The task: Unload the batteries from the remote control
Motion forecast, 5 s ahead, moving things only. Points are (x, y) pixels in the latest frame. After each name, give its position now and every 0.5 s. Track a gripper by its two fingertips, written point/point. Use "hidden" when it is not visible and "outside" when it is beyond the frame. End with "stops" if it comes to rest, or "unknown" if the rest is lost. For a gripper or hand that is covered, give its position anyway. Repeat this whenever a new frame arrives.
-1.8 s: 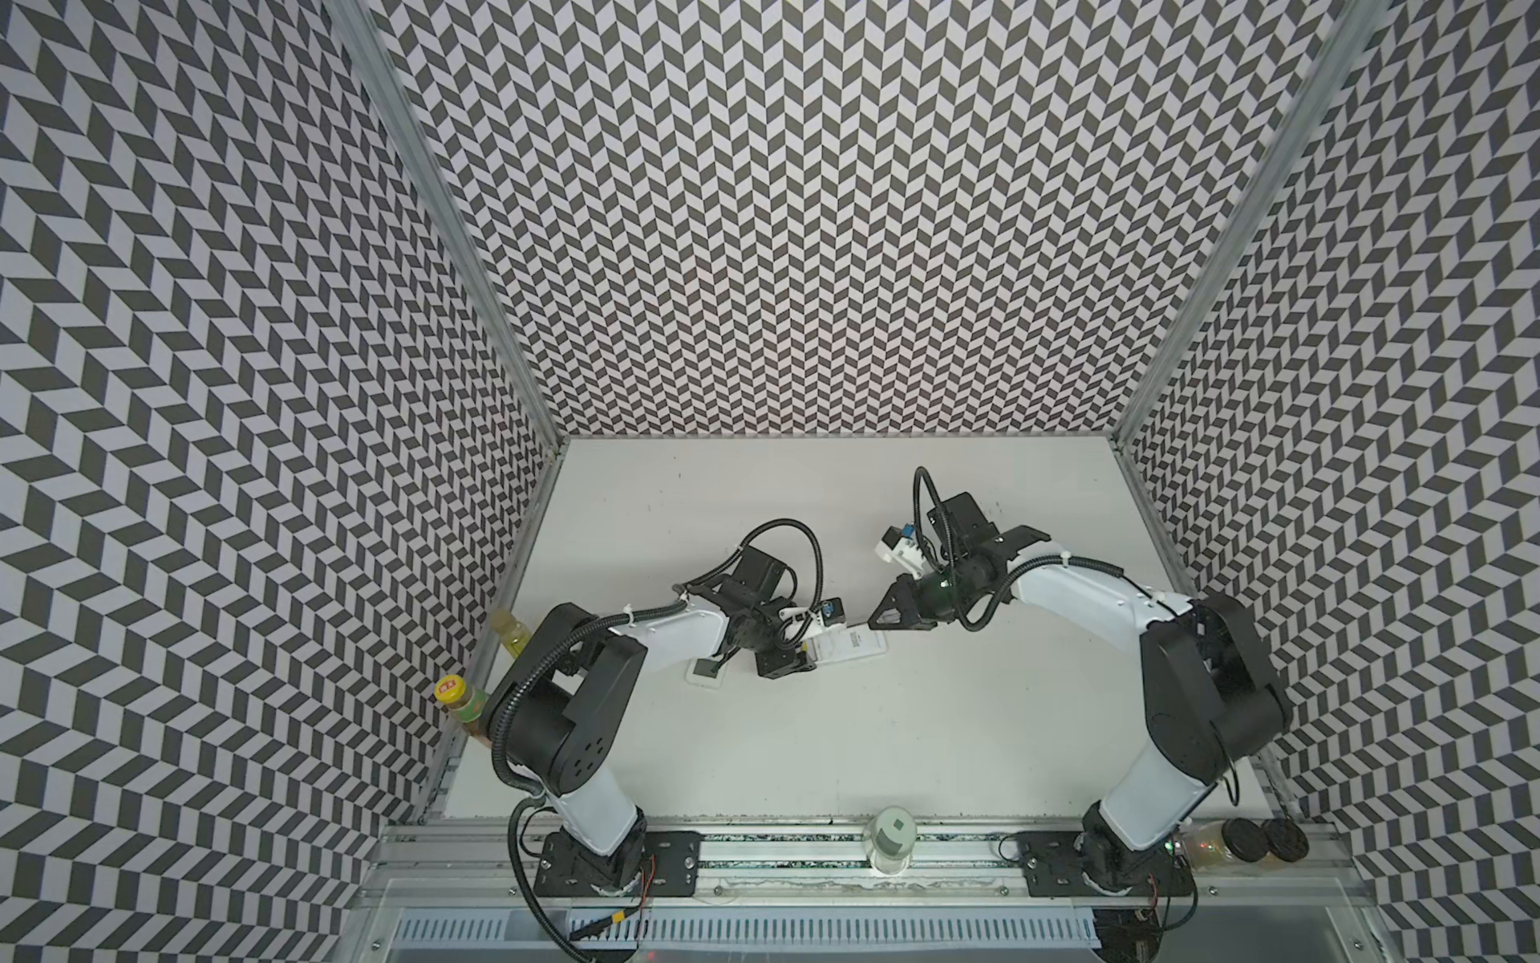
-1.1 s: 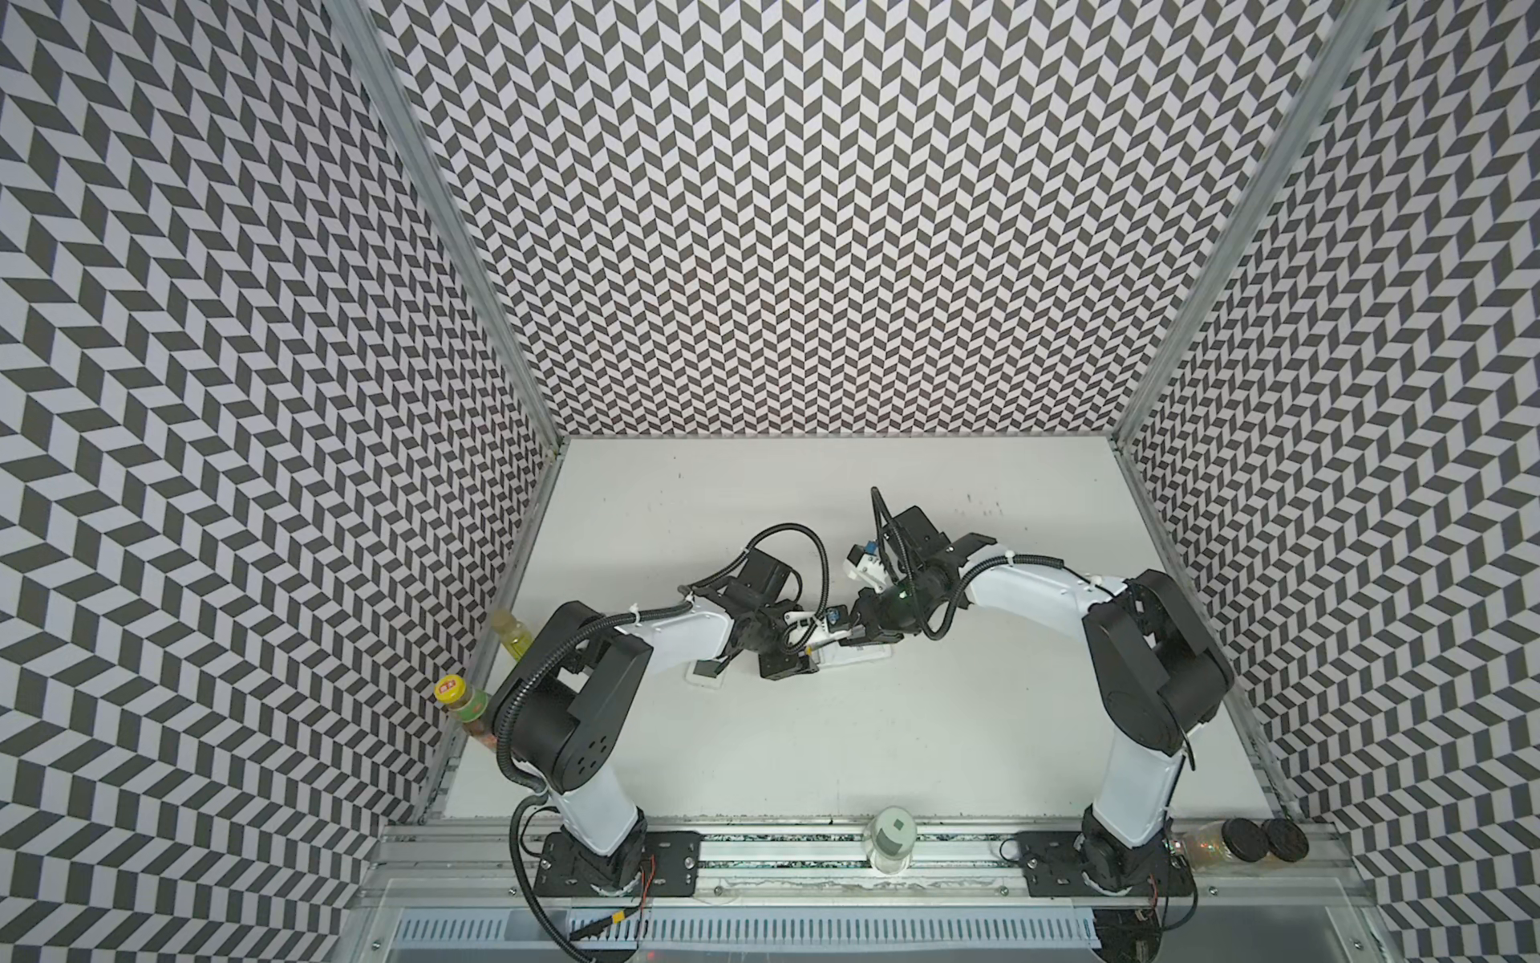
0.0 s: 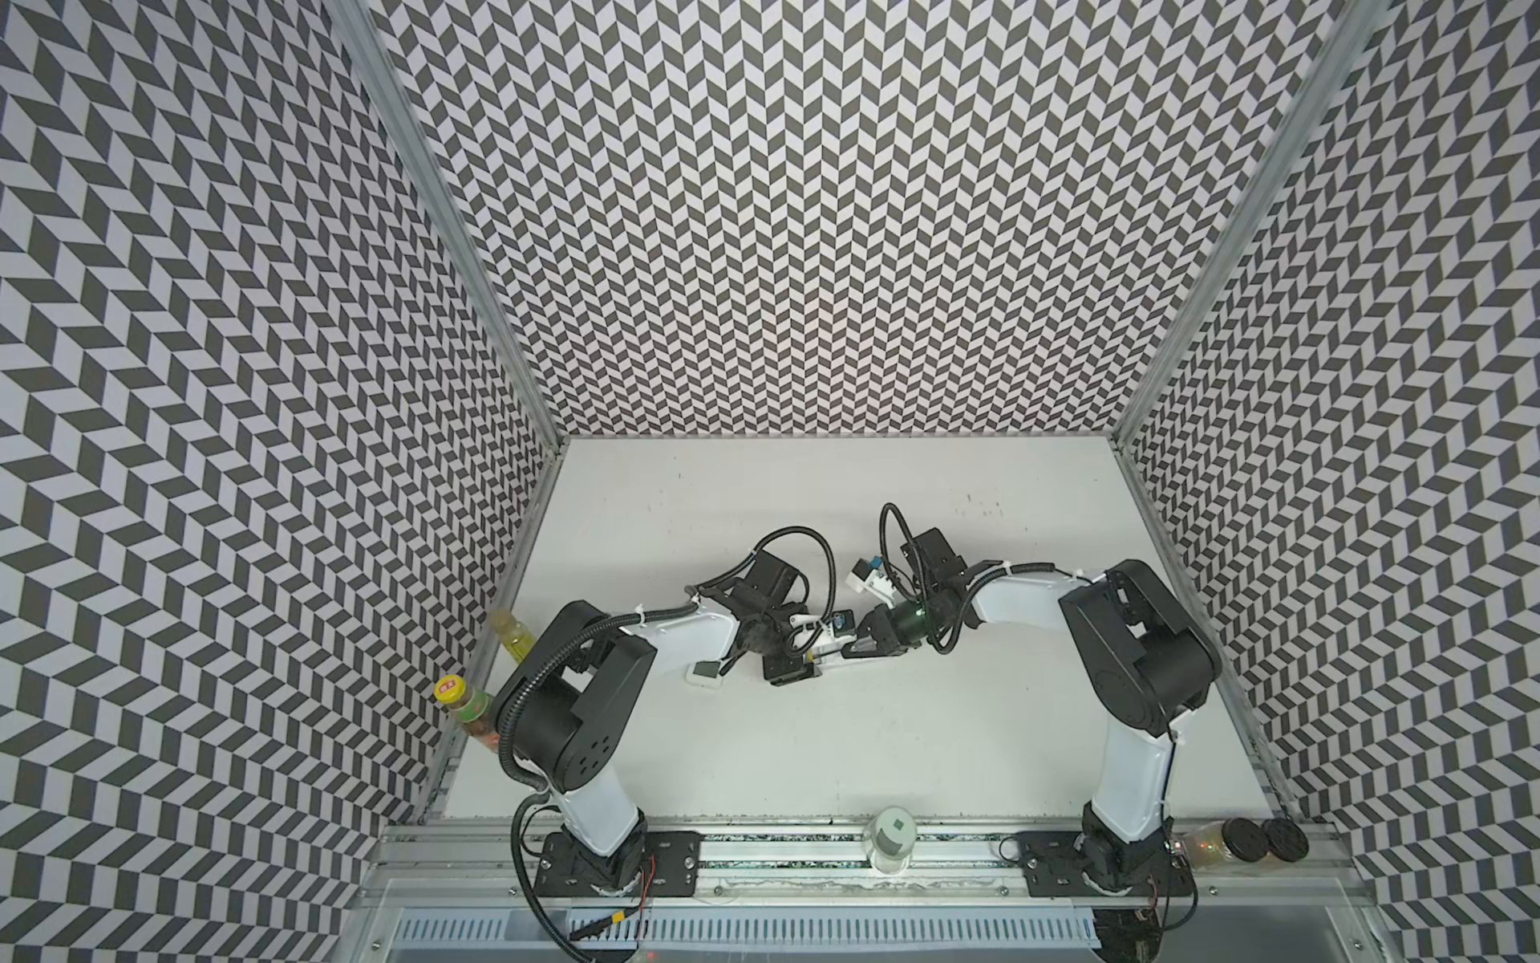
yellow battery: (816, 657) (813, 660) hidden hidden hidden hidden hidden hidden (808, 638) (808, 638) (813, 621)
clear-handled screwdriver: (859, 645) (857, 648) (853, 646) (848, 642) (845, 637) (849, 632) (849, 629) (849, 628) (849, 628) (849, 626) (861, 607)
left gripper: (818, 672)/(811, 645) (818, 679)/(811, 648) (816, 675)/(809, 646) (815, 670)/(808, 642) (813, 661)/(806, 637) (809, 654)/(804, 634) (815, 637)/(808, 627) (812, 638)/(806, 628) (811, 640)/(804, 631) (809, 640)/(804, 631) (813, 626)/(806, 616)
right gripper: (845, 655)/(845, 645) (842, 655)/(842, 648) (840, 653)/(840, 646) (836, 649)/(836, 641) (833, 642)/(833, 635) (836, 637)/(836, 630) (837, 633)/(837, 626) (837, 633)/(837, 626) (837, 633)/(837, 626) (840, 631)/(840, 624) (852, 612)/(852, 604)

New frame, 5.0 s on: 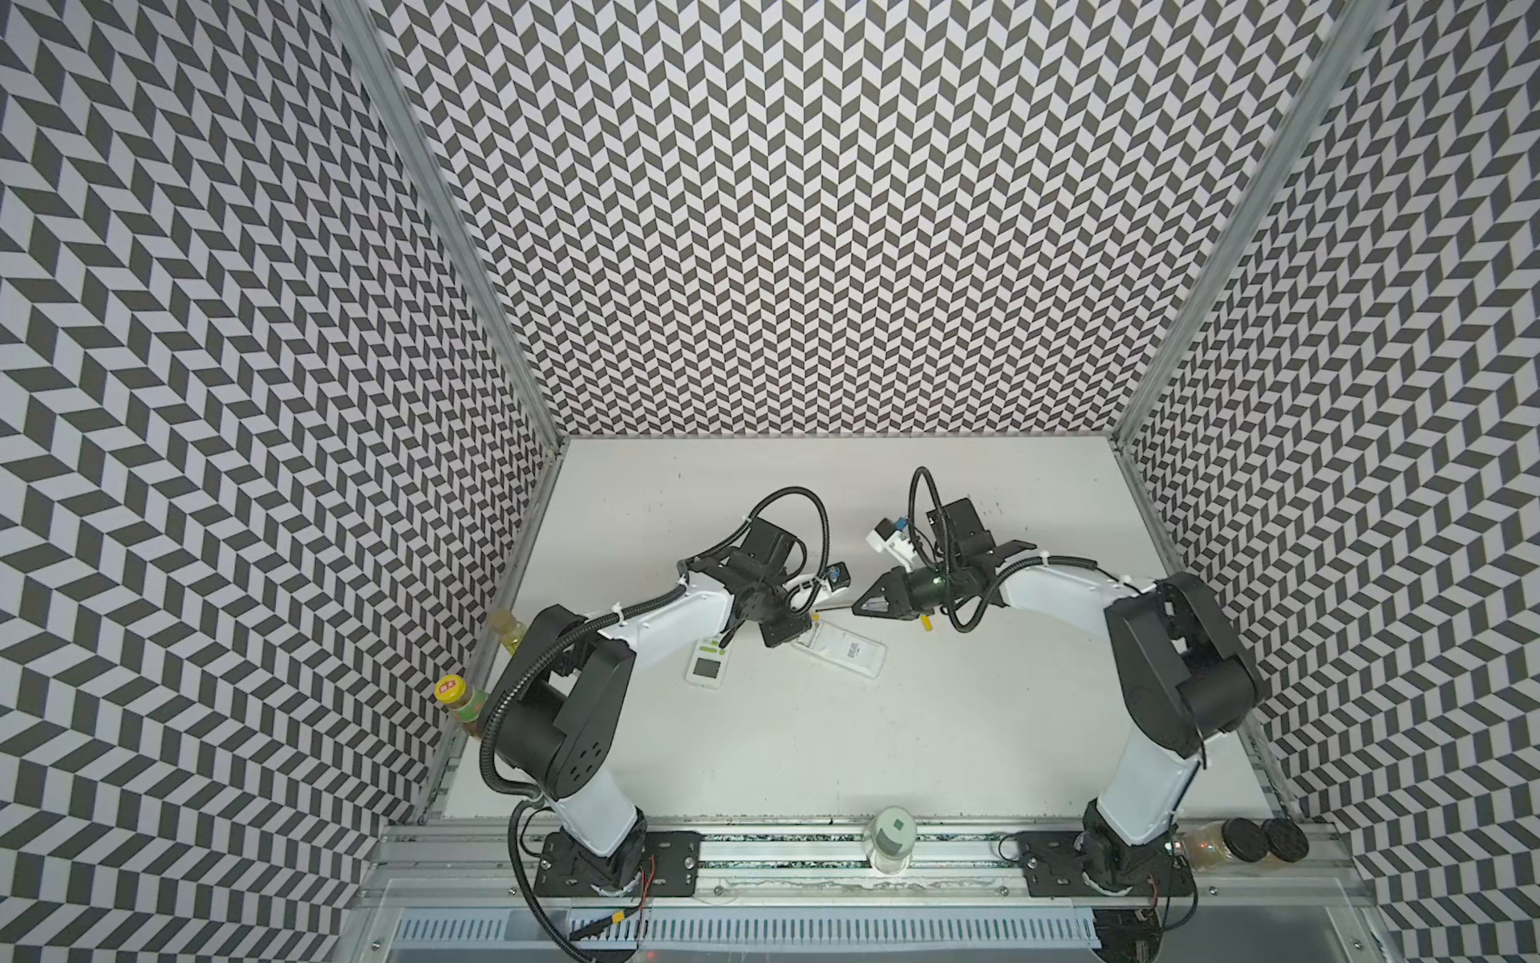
slim white remote control: (837, 643) (837, 643) (837, 643) (837, 643) (837, 643) (837, 643) (837, 643) (837, 643) (837, 643) (831, 620) (823, 590)
yellow battery: (813, 621) (865, 595) (895, 615) (899, 623) (898, 625) (896, 626) (895, 626) (895, 626) hidden hidden hidden
clear-handled screwdriver: (861, 607) (952, 573) (993, 579) (1000, 586) (1001, 591) (1003, 597) (989, 610) (961, 618) hidden hidden hidden
left gripper: (813, 626)/(806, 616) (867, 600)/(860, 590) (897, 618)/(890, 608) (901, 627)/(894, 617) (900, 632)/(893, 620) (895, 624)/(885, 610) (860, 592)/(846, 577) (794, 556)/(777, 545) (758, 549)/(742, 541) (745, 549)/(728, 542) (735, 549)/(718, 543)
right gripper: (852, 612)/(852, 604) (942, 577)/(946, 570) (981, 584)/(986, 577) (987, 591)/(992, 584) (987, 596)/(994, 589) (988, 600)/(995, 593) (989, 615)/(989, 596) (983, 601)/(975, 578) (878, 616)/(895, 631) (841, 611)/(865, 622) (826, 598)/(851, 593)

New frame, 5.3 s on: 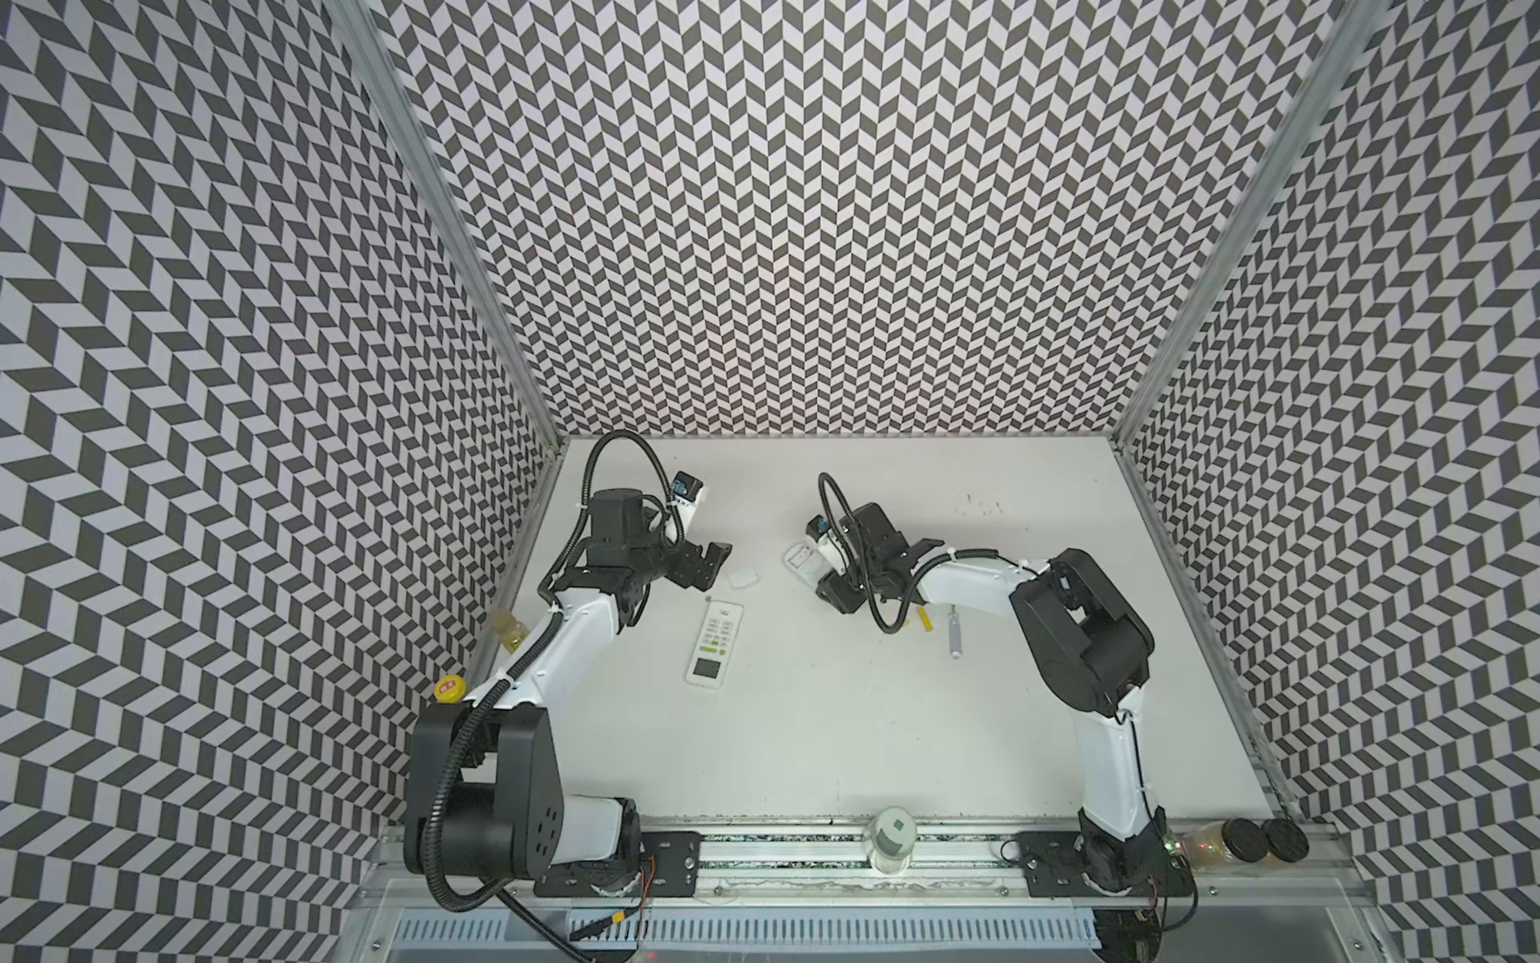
slim white remote control: (818, 573) (882, 539) (907, 525) stops
white remote control with display: (715, 643) (715, 643) (715, 643) (722, 644) (735, 619) (757, 600) (783, 620) (788, 648) (792, 654) (796, 657) (809, 651)
left gripper: (729, 549)/(712, 544) (734, 609)/(714, 599) (733, 658)/(707, 644) (727, 670)/(701, 654) (734, 643)/(710, 625) (755, 627)/(731, 605) (776, 649)/(752, 622) (779, 675)/(756, 646) (782, 681)/(760, 652) (784, 683)/(762, 652) (787, 657)/(757, 628)
right gripper: (818, 590)/(842, 575) (873, 554)/(899, 544) (902, 541)/(929, 532) (922, 550)/(944, 548) (929, 568)/(950, 574) (917, 588)/(939, 612) (892, 606)/(905, 658) (861, 616)/(857, 665) (833, 623)/(834, 667) (824, 637)/(830, 667) (831, 642)/(831, 664)

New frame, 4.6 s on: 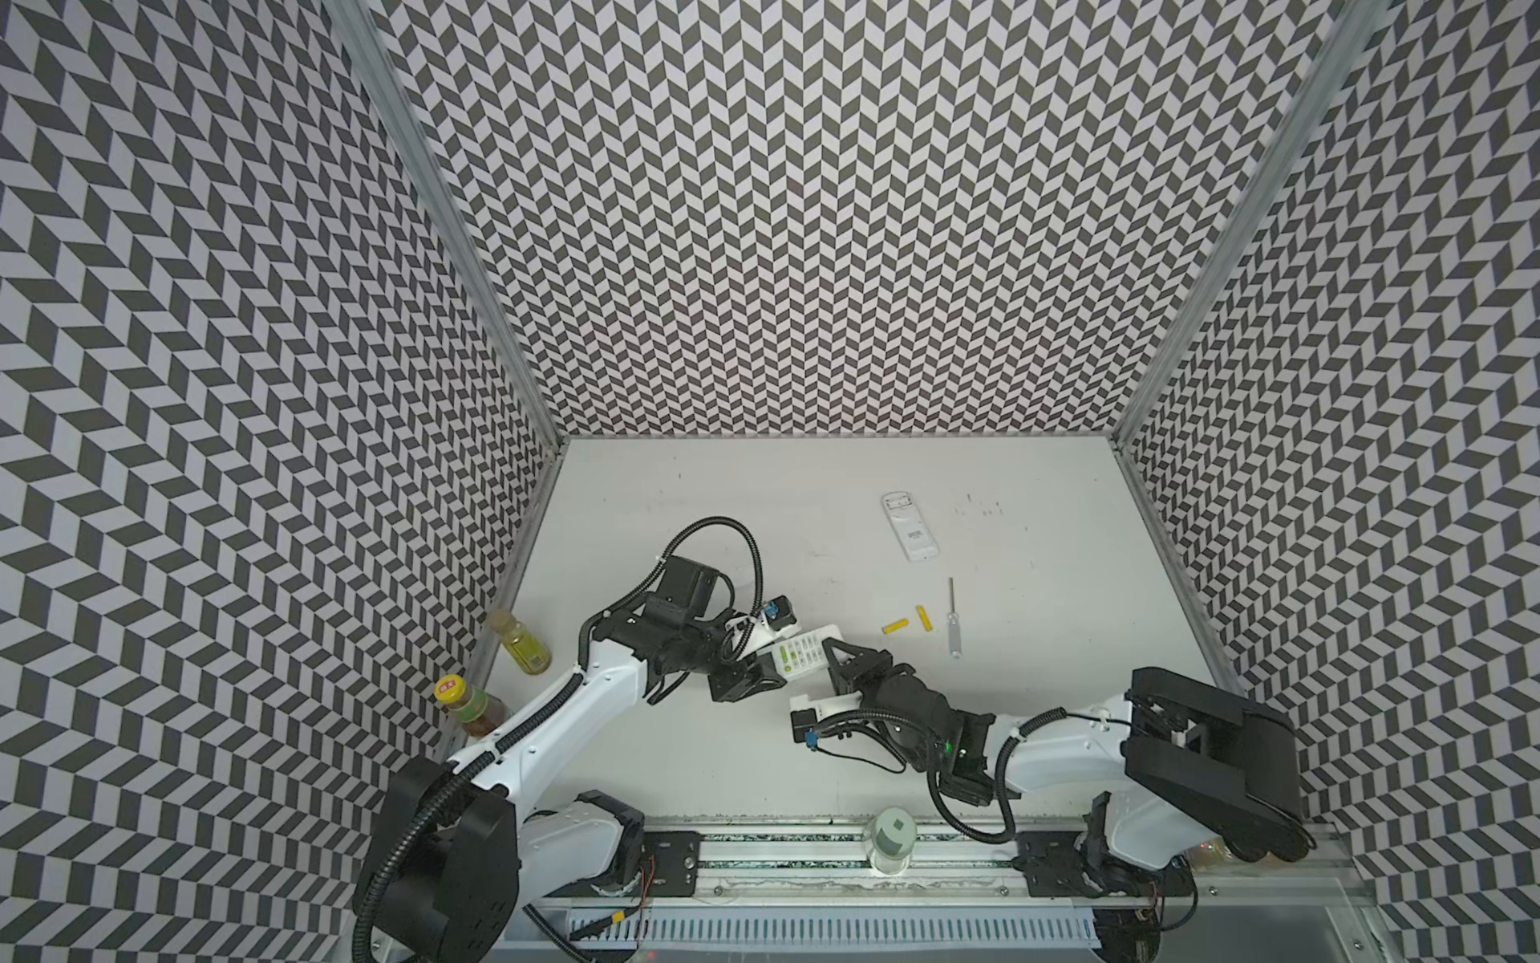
white remote control with display: (796, 657) (812, 650) (821, 644) (823, 641) (816, 643) (804, 641) (795, 639) (785, 622) (777, 590) stops
white battery cover: hidden hidden hidden hidden (847, 662) (837, 662) (828, 660) (818, 639) (810, 604) (817, 592) (824, 598)
left gripper: (784, 684)/(763, 652) (787, 651)/(755, 622) (788, 615)/(752, 589) (787, 612)/(758, 580) (787, 650)/(765, 609) (791, 647)/(771, 618) (794, 645)/(775, 624) (789, 628)/(771, 608) (782, 594)/(764, 579) stops
right gripper: (823, 640)/(830, 667) (833, 642)/(832, 664) (844, 645)/(836, 662) (851, 647)/(841, 662) (849, 648)/(833, 667) (840, 648)/(823, 670) (831, 636)/(818, 668) (839, 606)/(826, 643) (847, 587)/(826, 611) (829, 587)/(807, 607) (826, 588)/(808, 602)

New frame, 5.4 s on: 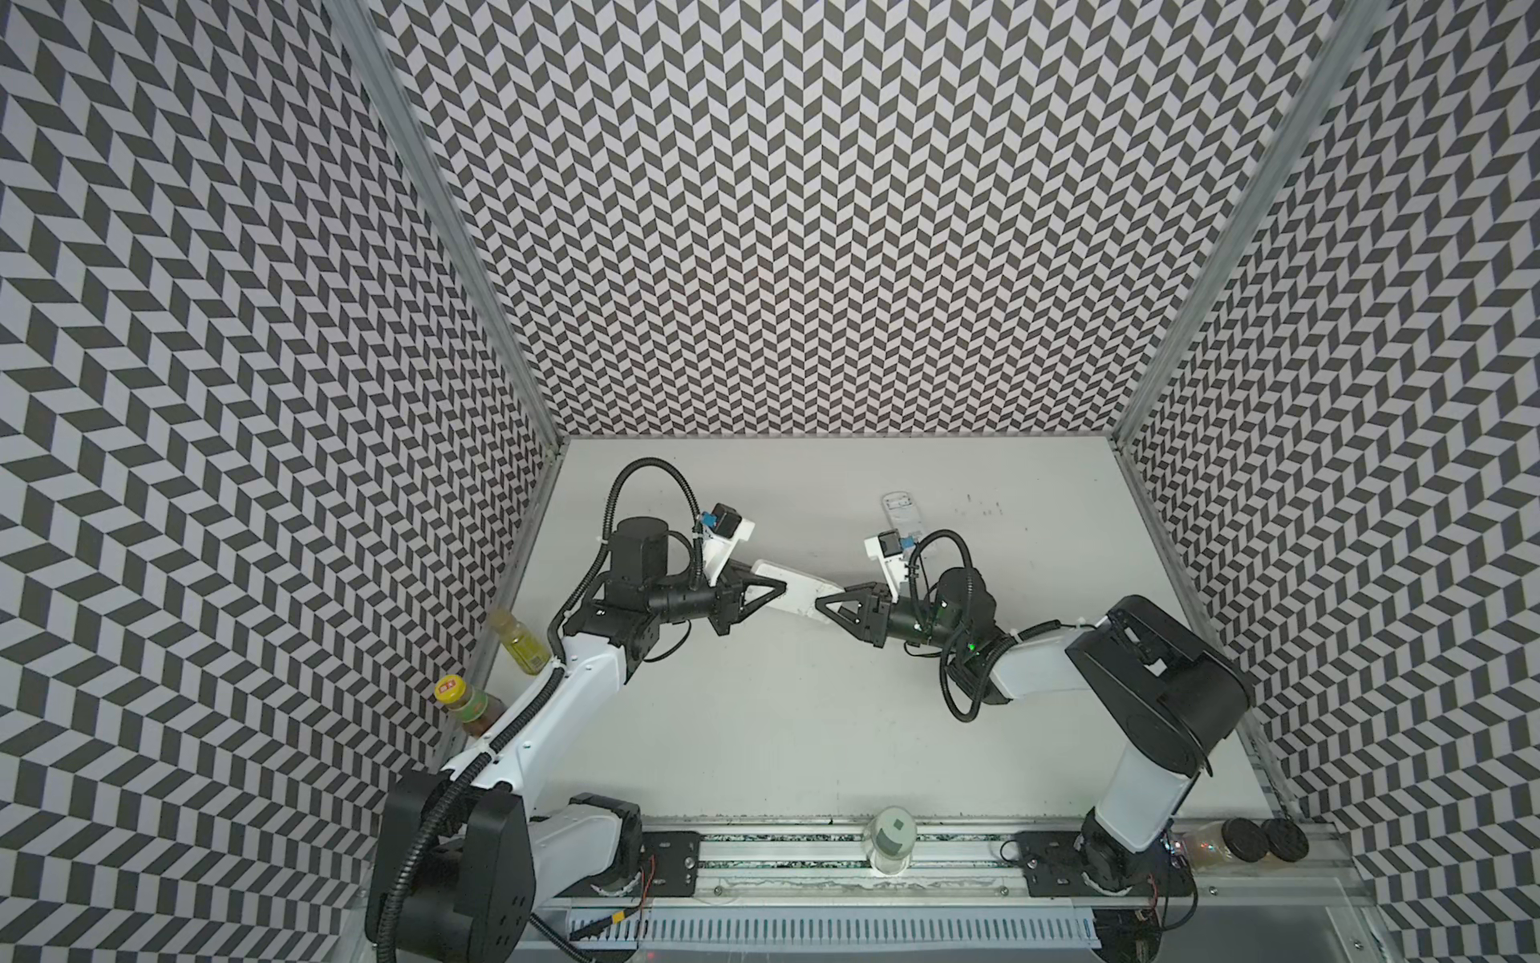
white remote control with display: (792, 590) (792, 590) (784, 587) (770, 583) (760, 579) (745, 572) (739, 568) (746, 577) (758, 591) (768, 605) (769, 619)
white battery cover: (828, 602) (830, 602) (827, 597) (821, 590) (803, 590) (792, 596) (791, 599) hidden hidden hidden hidden
left gripper: (787, 585)/(768, 573) (789, 585)/(769, 573) (784, 583)/(765, 572) (775, 580)/(756, 571) (766, 578)/(747, 569) (754, 572)/(736, 564) (748, 568)/(731, 561) (755, 575)/(738, 568) (766, 587)/(749, 579) (774, 600)/(757, 590) (771, 615)/(753, 602)
right gripper: (830, 592)/(816, 602) (837, 594)/(823, 604) (837, 589)/(822, 599) (833, 580)/(816, 590) (812, 580)/(795, 590) (809, 582)/(794, 590) (819, 594)/(805, 603) (834, 589)/(819, 599) (853, 568)/(836, 578) (877, 557)/(857, 567) (916, 587)/(896, 596)

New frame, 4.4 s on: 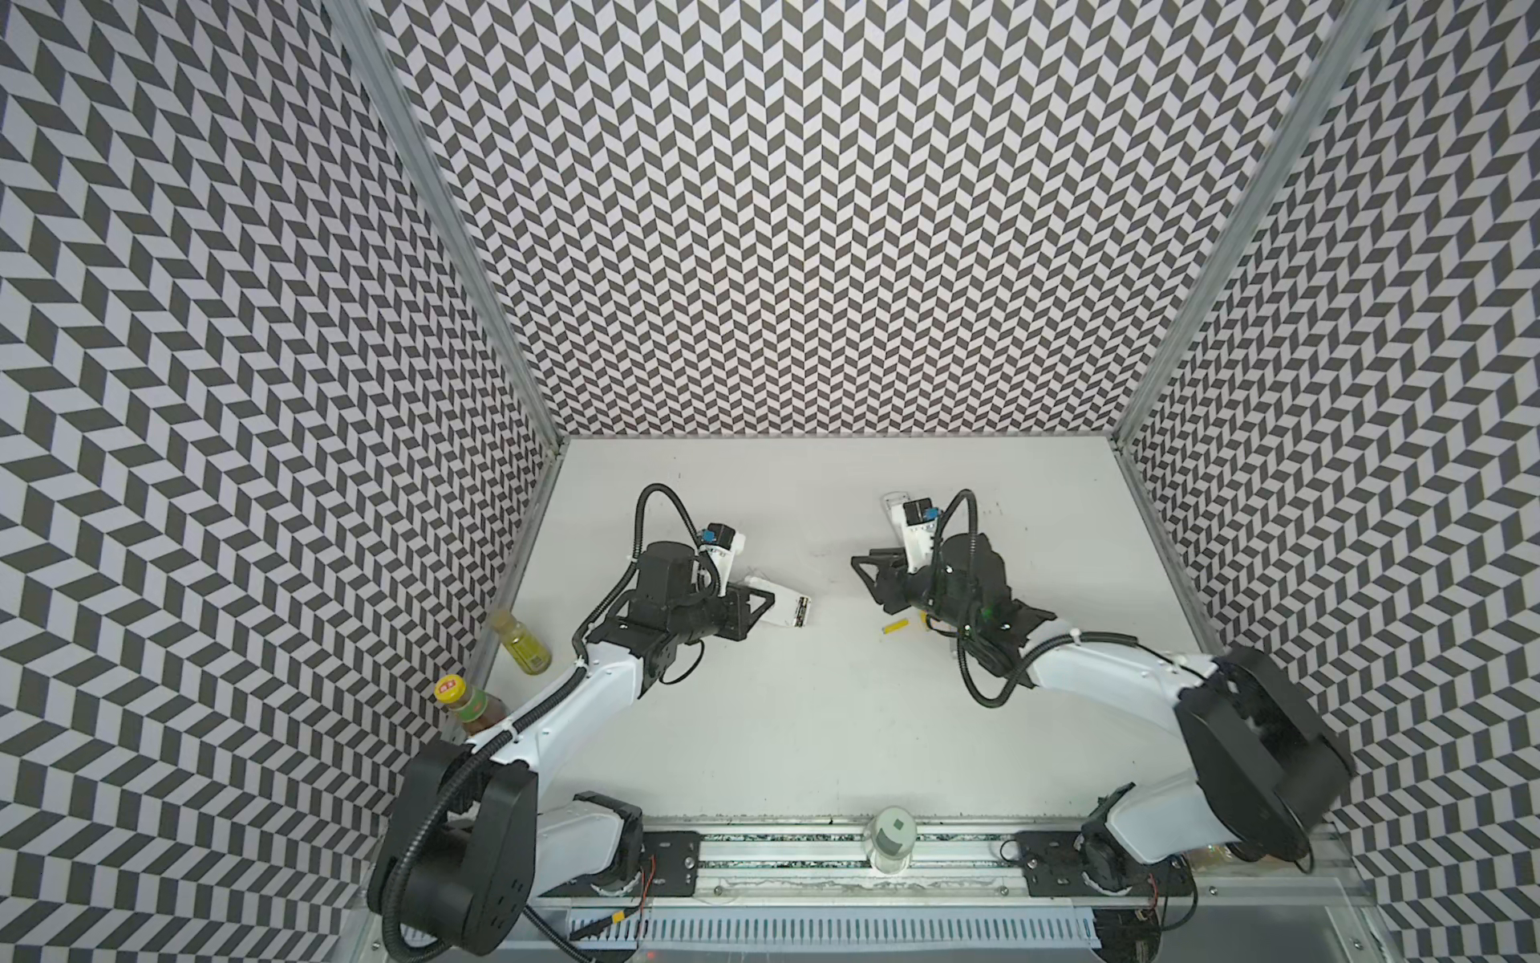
white remote control with display: (768, 602) (769, 616) (770, 630) (771, 639) stops
clear-handled screwdriver: hidden hidden (953, 619) (953, 619) (954, 618) (957, 615) (960, 613) (955, 605) (942, 589) (919, 578) (873, 592)
left gripper: (775, 597)/(758, 587) (772, 612)/(754, 599) (769, 627)/(750, 612) (769, 634)/(749, 617) (765, 631)/(745, 614) (751, 595)/(729, 582) (753, 568)/(731, 561) (756, 574)/(734, 564) (759, 569)/(734, 553) (763, 568)/(738, 545) (773, 579)/(757, 551)
right gripper: (869, 551)/(849, 561) (908, 581)/(889, 590) (947, 612)/(928, 619) (961, 626)/(944, 633) (961, 627)/(948, 634) (967, 610)/(954, 617) (967, 602)/(953, 609) (957, 609)/(945, 616) (944, 590)/(931, 597) (925, 580)/(910, 588) (893, 599)/(880, 611)

